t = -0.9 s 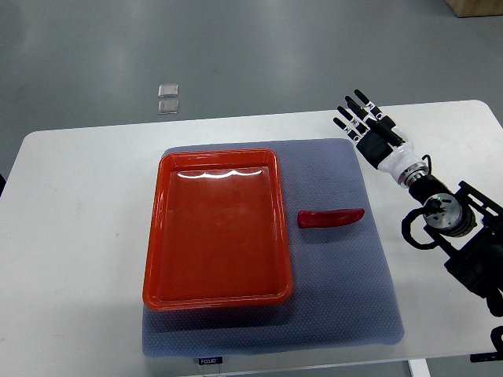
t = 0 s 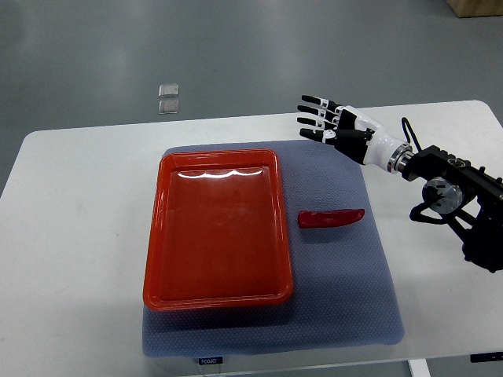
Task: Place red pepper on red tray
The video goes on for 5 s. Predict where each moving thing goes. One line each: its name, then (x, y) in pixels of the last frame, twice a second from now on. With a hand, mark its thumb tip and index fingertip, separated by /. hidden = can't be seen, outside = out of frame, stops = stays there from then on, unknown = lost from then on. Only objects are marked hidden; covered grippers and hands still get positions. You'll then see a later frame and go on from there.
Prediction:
red pepper: (331, 218) (331, 218) (331, 218) (331, 218) (331, 218) (333, 215) (292, 202) (250, 189) (219, 196) (215, 211) (222, 215)
black and white robot hand: (336, 134)/(303, 97) (337, 171)/(306, 132) (337, 208)/(309, 167) (338, 232)/(314, 195) (335, 235)/(315, 208) (331, 228)/(318, 207) (291, 215)/(279, 194) (252, 202)/(239, 180) (220, 208)/(208, 187) (216, 223)/(204, 202) (222, 227)/(205, 205)

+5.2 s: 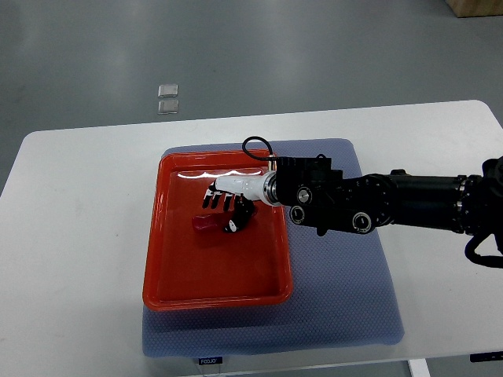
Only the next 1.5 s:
black and white robot hand: (225, 230)/(204, 207) (268, 184)/(252, 159) (311, 138)/(300, 111) (336, 110)/(329, 82)

